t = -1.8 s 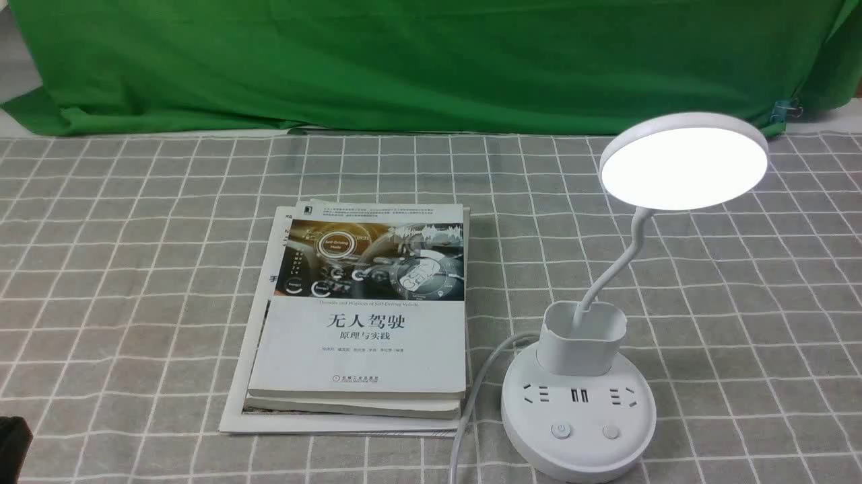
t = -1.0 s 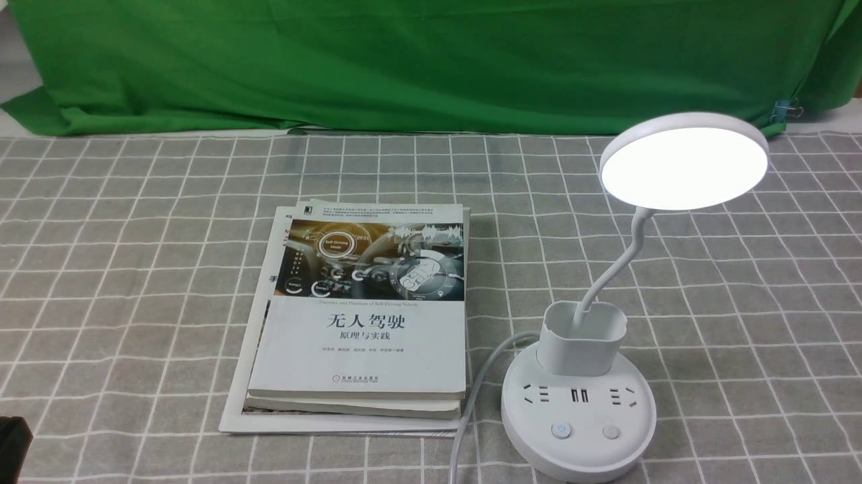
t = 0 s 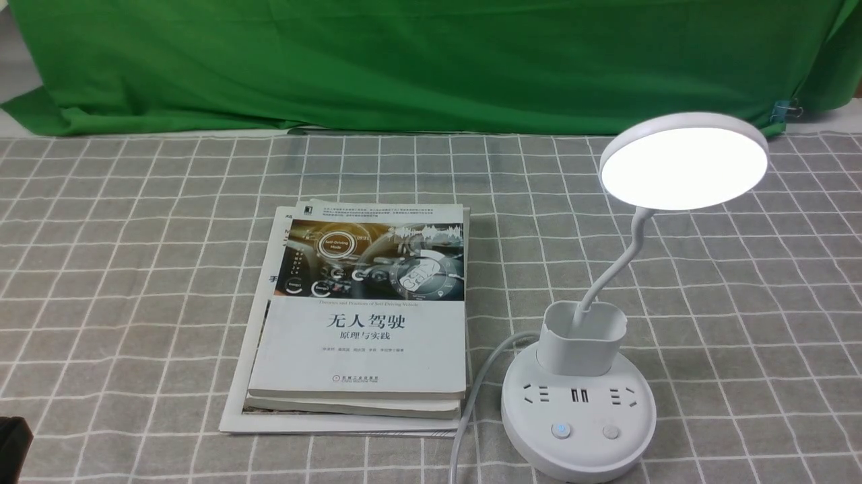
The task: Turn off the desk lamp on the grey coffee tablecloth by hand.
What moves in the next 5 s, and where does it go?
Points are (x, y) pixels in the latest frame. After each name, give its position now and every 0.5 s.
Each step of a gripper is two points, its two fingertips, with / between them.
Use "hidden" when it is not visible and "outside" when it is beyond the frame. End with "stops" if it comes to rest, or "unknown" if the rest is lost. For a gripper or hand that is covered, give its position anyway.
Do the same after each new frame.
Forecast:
robot's right gripper: outside outside (776, 352)/(797, 356) (742, 406)/(761, 405) (655, 417)/(658, 416) (654, 422)/(657, 421) (613, 427)/(616, 426) (606, 429)/(609, 428) (607, 392)/(610, 391) (621, 404)/(623, 403) (603, 415)/(606, 414)

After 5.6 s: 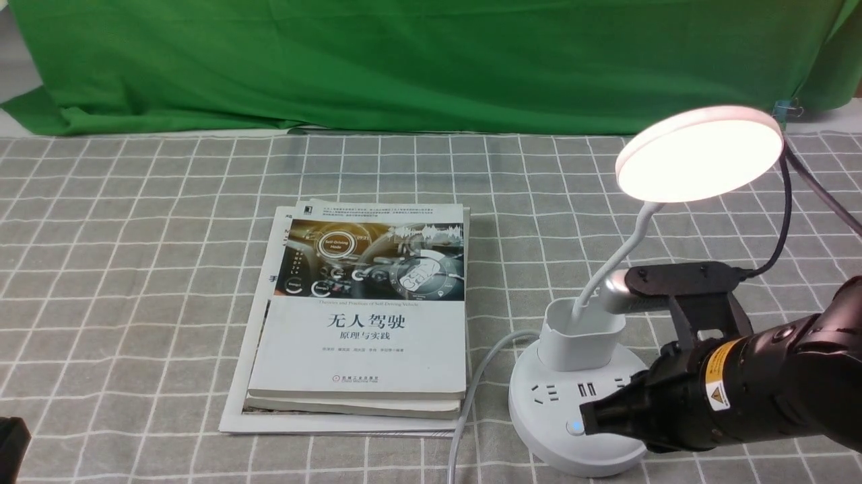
robot's right gripper: (629, 415)/(632, 414) (640, 404)/(642, 404) (627, 410)/(630, 410) (627, 409)/(629, 409) (628, 401)/(630, 401) (615, 408)/(618, 408) (635, 411)/(638, 410) (643, 391)/(645, 391) (835, 382)/(839, 381) outside outside

